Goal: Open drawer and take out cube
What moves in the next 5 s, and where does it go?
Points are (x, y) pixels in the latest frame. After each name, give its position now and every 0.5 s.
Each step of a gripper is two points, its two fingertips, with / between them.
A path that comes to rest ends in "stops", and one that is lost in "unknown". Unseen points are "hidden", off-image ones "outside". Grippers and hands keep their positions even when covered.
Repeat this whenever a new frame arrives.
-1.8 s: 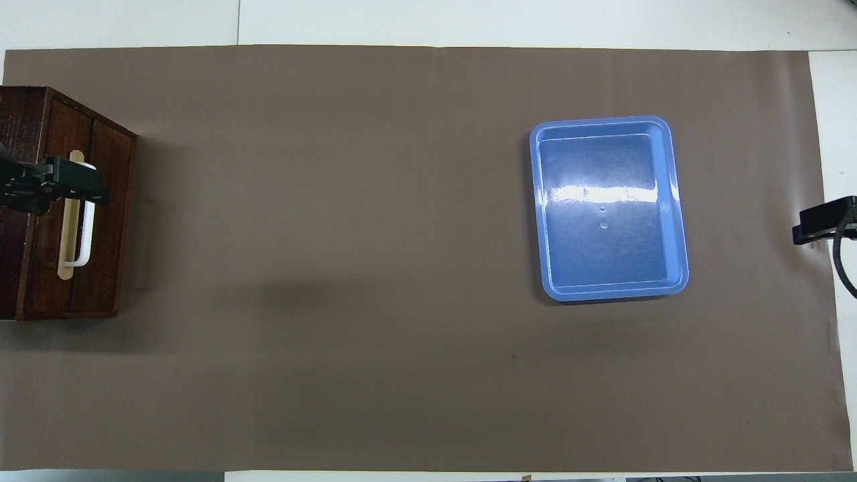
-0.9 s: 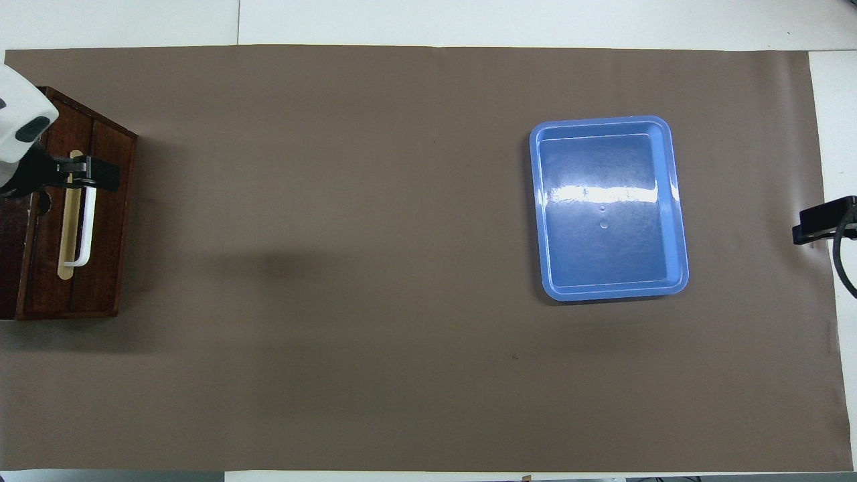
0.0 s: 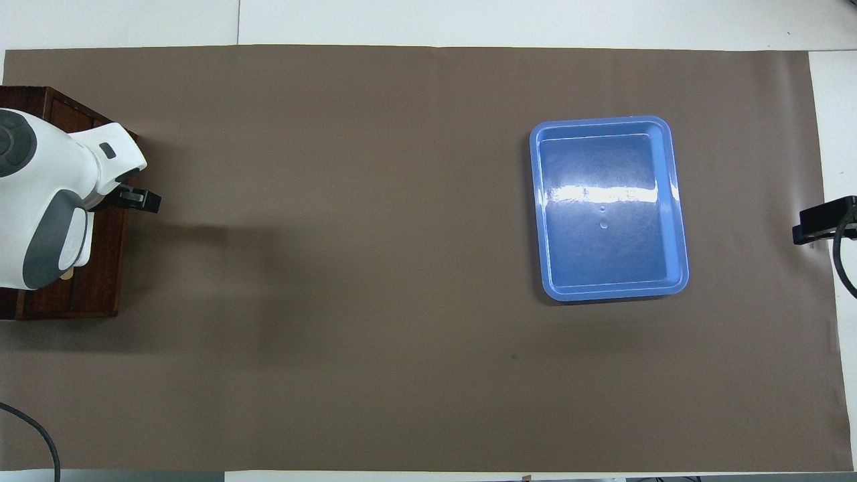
wooden drawer with white handle: (62, 209) (72, 209) (103, 208) stops
yellow cube: hidden hidden hidden hidden (120, 224) (120, 224) (120, 224) (120, 224) (100, 195) (155, 178) (275, 191)
robot's left gripper: (142, 202)/(83, 189) (179, 199)/(122, 189) (243, 194)/(188, 192) (227, 175)/(167, 179) (96, 133)/(48, 179) (98, 165)/(80, 220) (104, 190)/(98, 244) (115, 197)/(115, 232) (89, 178)/(88, 212) (182, 162)/(186, 196) (313, 181)/(322, 214)
robot's right gripper: outside/(802, 235) outside/(801, 239) outside/(800, 240) outside/(791, 249) (823, 208)/(764, 248) (787, 183)/(752, 247) (686, 185)/(666, 256) (594, 207)/(587, 281) (585, 210)/(580, 284) (573, 209)/(581, 283) (545, 209)/(554, 281)

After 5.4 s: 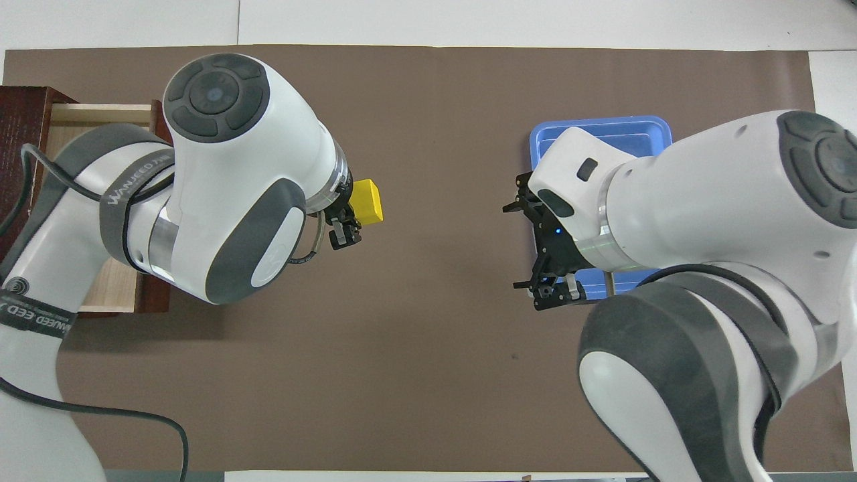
yellow cube: (363, 202) (393, 228) (394, 250) stops
robot's left gripper: (344, 192)/(354, 225) (373, 217)/(383, 251) (374, 237)/(382, 271) (373, 236)/(380, 270) (373, 236)/(381, 270) (373, 236)/(381, 270) (372, 236)/(380, 270) (372, 236)/(380, 270) (372, 238)/(379, 272) (372, 238)/(379, 272) (337, 206)/(352, 265)
robot's right gripper: (505, 211)/(516, 280) (455, 231)/(477, 292) (449, 232)/(469, 295) (436, 224)/(450, 286) (413, 214)/(424, 278) (401, 215)/(411, 278) (395, 220)/(405, 282) (391, 224)/(401, 285) (391, 232)/(396, 271) stops

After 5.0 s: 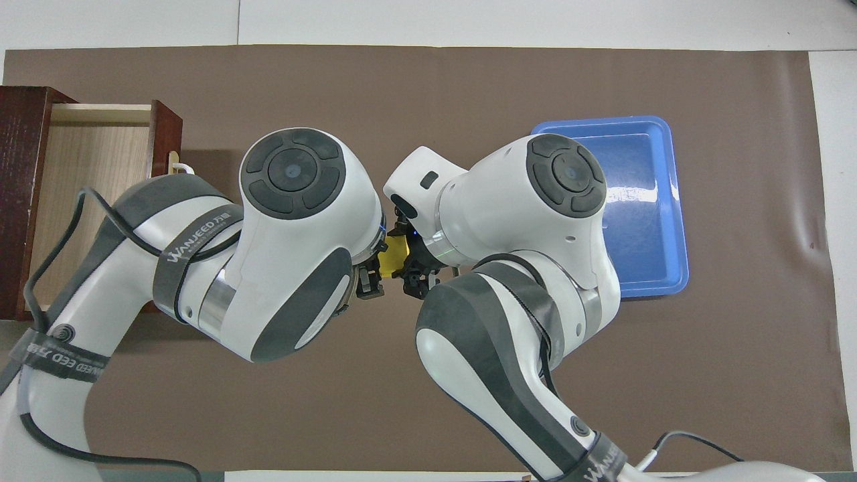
wooden drawer with white handle: (103, 208) (103, 208) (100, 208) (84, 208) (60, 209) stops
yellow cube: (391, 254) (424, 251) (498, 225) (567, 207) (632, 207) (647, 219) (639, 232) (634, 243) stops
robot's left gripper: (334, 204)/(349, 264) (210, 187)/(215, 245) (168, 191)/(164, 245) (108, 187)/(104, 242) (53, 193)/(47, 248) (29, 173)/(14, 233) (47, 179)/outside (43, 215)/outside (54, 221)/outside (83, 226)/(9, 223) (82, 229)/(8, 226)
robot's right gripper: (395, 237)/(399, 272) (432, 229)/(435, 265) (509, 202)/(510, 237) (582, 185)/(583, 219) (641, 187)/(645, 219) (646, 207)/(650, 237) (639, 215)/(642, 245) (634, 227)/(636, 255) (632, 231)/(636, 259) (631, 230)/(635, 258) (633, 222)/(639, 266)

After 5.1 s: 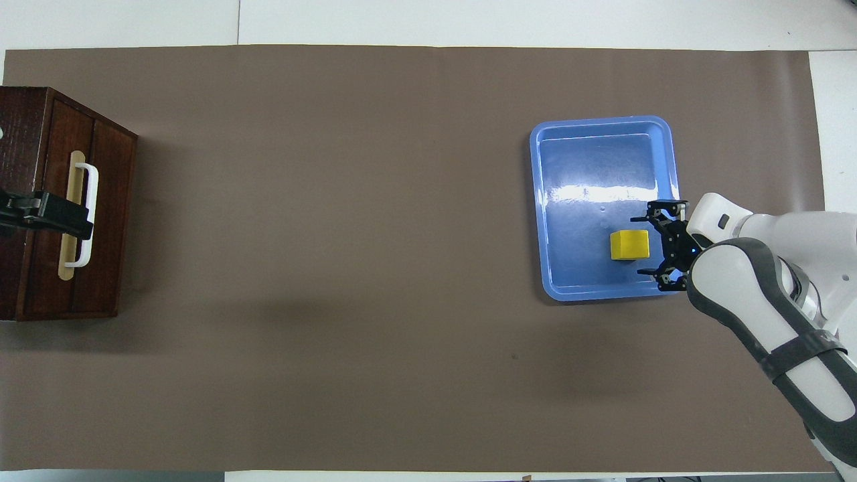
robot's left gripper: (82, 230)/(8, 226) (89, 230)/(16, 227) (114, 229)/(40, 227) stops
robot's right gripper: (633, 221)/(639, 268) (629, 213)/(633, 262) (642, 189)/(635, 241) (667, 165)/(645, 217) (723, 172)/(684, 218) (815, 207)/(753, 236) outside/(787, 253) outside/(794, 228) (852, 224)/(772, 226) stops

